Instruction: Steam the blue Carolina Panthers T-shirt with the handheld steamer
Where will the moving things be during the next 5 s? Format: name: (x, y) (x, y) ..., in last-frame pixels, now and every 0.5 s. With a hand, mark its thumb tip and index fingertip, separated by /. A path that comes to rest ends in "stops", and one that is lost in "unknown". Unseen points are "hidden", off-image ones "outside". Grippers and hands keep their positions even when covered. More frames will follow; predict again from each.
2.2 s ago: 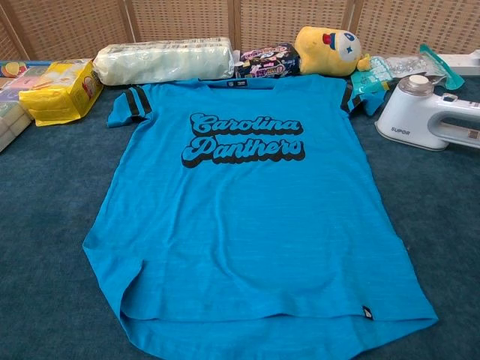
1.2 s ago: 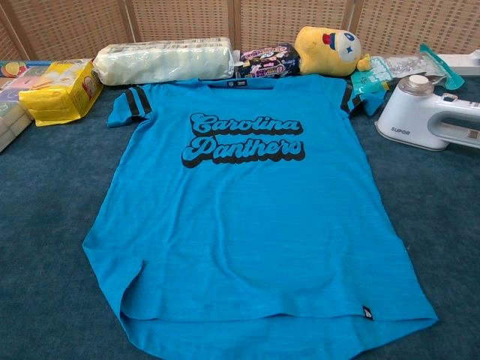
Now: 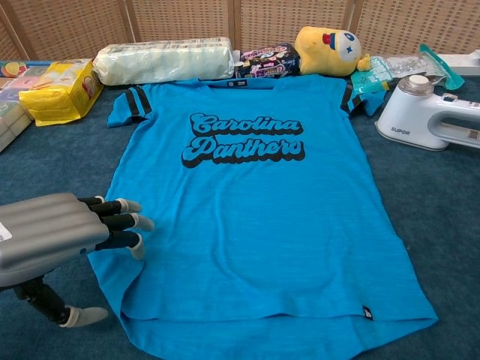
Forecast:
left robot hand: (107, 313)/(139, 258) (113, 315)/(146, 265) (119, 307)/(151, 263) (116, 312)/(153, 266) (90, 322)/(134, 271) (73, 308)/(118, 255) (58, 300)/(105, 245) (39, 313)/(91, 256) (38, 320)/(89, 263) (55, 319)/(103, 264) (61, 318)/(108, 266)

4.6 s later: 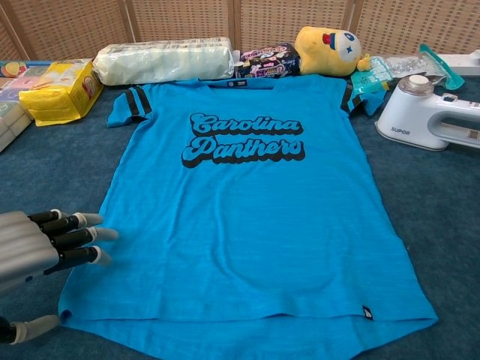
left robot hand: (59, 319)/(107, 265) (62, 318)/(108, 266) (62, 324)/(110, 271) (66, 320)/(111, 268) (72, 301)/(102, 272) (81, 276)/(98, 269) (98, 255)/(114, 252) (96, 258)/(106, 258) (90, 260)/(94, 267) (87, 258)/(90, 271) (81, 250)/(85, 263)

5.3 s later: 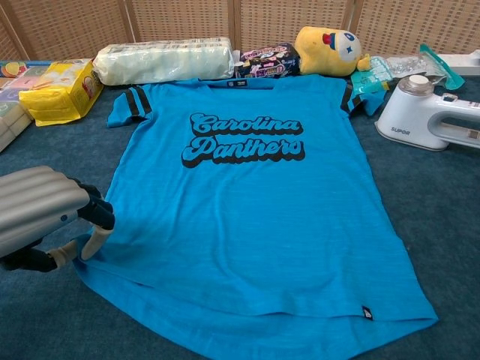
white handheld steamer: (432, 117) (432, 117) (432, 117) (433, 117) (434, 116) (436, 114) (437, 114) (427, 113) (422, 106) (409, 98) (384, 119)
left robot hand: (79, 246)/(84, 258) (90, 242)/(95, 253) (101, 240)/(106, 251) (106, 240)/(110, 250) (110, 240)/(115, 250) (114, 240)/(118, 250) (111, 240)/(116, 250) (109, 241)/(113, 251) (108, 240)/(113, 251) (107, 239)/(112, 249) (105, 235)/(110, 247)
right robot hand: outside outside (455, 118)/(446, 65) (452, 122)/(445, 75) (455, 120)/(450, 79) (457, 119)/(453, 88) (448, 121)/(444, 92) (438, 120)/(436, 93) (435, 113)/(431, 84) (423, 108)/(424, 78) (398, 127)/(392, 92)

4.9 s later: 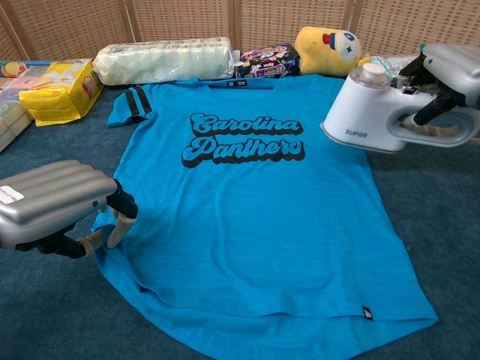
white handheld steamer: (391, 112) (355, 145) (325, 166) (301, 179) (310, 169) (329, 151) (344, 134) (336, 136) (316, 153) (310, 178) (316, 193)
right robot hand: (404, 121)/(399, 86) (371, 151)/(362, 116) (341, 171)/(332, 138) (317, 184)/(308, 155) (325, 173)/(319, 144) (344, 155)/(339, 127) (360, 138)/(355, 112) (351, 142)/(347, 116) (332, 157)/(326, 130) (325, 179)/(318, 151) (335, 193)/(324, 162)

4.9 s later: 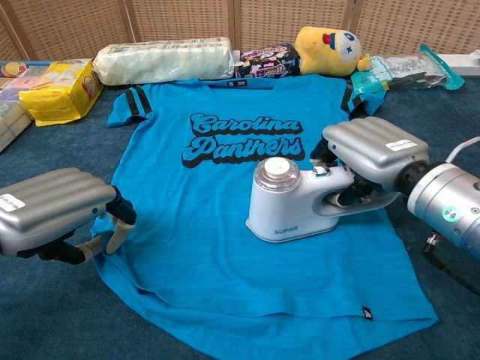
white handheld steamer: (311, 198) (335, 173) (323, 169) (296, 173) (310, 172) (336, 163) (309, 168) (308, 170) (339, 161) (379, 136) (415, 106)
right robot hand: (330, 198)/(319, 166) (353, 175)/(344, 145) (340, 171)/(333, 142) (313, 175)/(306, 147) (325, 173)/(319, 146) (353, 166)/(347, 137) (324, 171)/(319, 144) (325, 173)/(319, 146) (356, 163)/(350, 135) (395, 131)/(389, 100) (431, 100)/(433, 69)

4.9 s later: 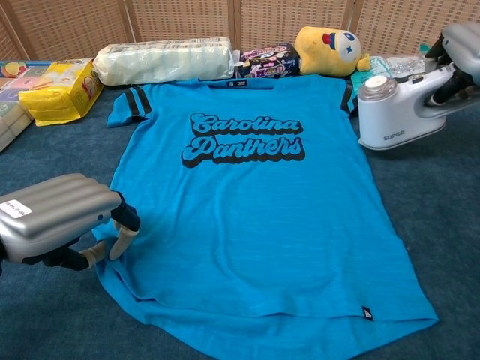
white handheld steamer: (413, 109) (427, 96) (430, 101) (427, 110) (425, 114) (425, 117) (426, 120) (426, 119) (427, 117) (431, 120) (433, 122)
left robot hand: (107, 247)/(112, 259) (104, 245)/(109, 256) (100, 243)/(105, 254) (98, 242)/(103, 254) (99, 243)/(103, 255) (98, 246)/(103, 256) (89, 259)/(126, 237) (79, 261)/(142, 205) (74, 255)/(142, 189) (67, 252)/(137, 183) (63, 248)/(132, 179)
right robot hand: (428, 102)/(429, 70) (441, 93)/(448, 64) (444, 101)/(447, 73) (441, 114)/(440, 84) (439, 120)/(430, 82) (438, 124)/(427, 76) (440, 127)/(431, 73) (440, 126)/(435, 66) (442, 123)/(438, 57) (451, 126)/(446, 60) (456, 130)/(450, 65)

